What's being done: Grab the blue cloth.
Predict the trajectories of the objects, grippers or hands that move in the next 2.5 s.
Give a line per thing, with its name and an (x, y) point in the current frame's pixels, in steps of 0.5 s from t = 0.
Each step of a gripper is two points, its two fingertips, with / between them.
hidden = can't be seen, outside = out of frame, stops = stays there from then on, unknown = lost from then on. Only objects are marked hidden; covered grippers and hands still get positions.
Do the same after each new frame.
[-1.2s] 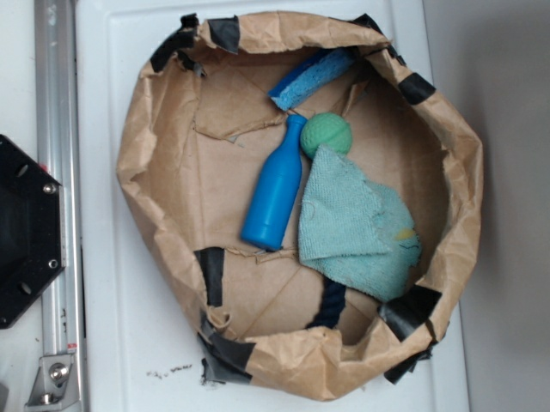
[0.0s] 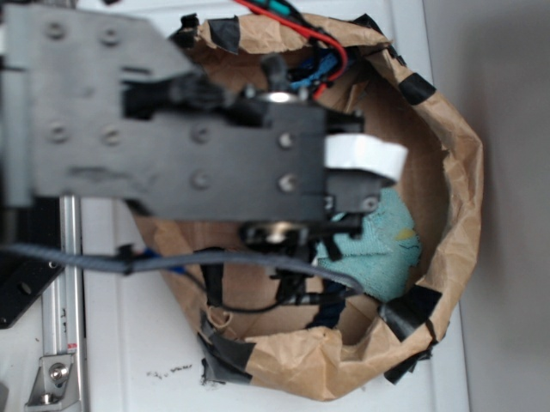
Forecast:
light blue cloth: (355, 230) (355, 230) hidden hidden hidden (351, 167)
blue plastic bottle: hidden (274, 189) (271, 185) (266, 180) stops
black robot gripper: (294, 268)/(290, 124) (341, 288)/(348, 160) (364, 288)/(372, 182) (374, 265)/(381, 209) (355, 213)/(358, 187) (342, 179)/(343, 153)

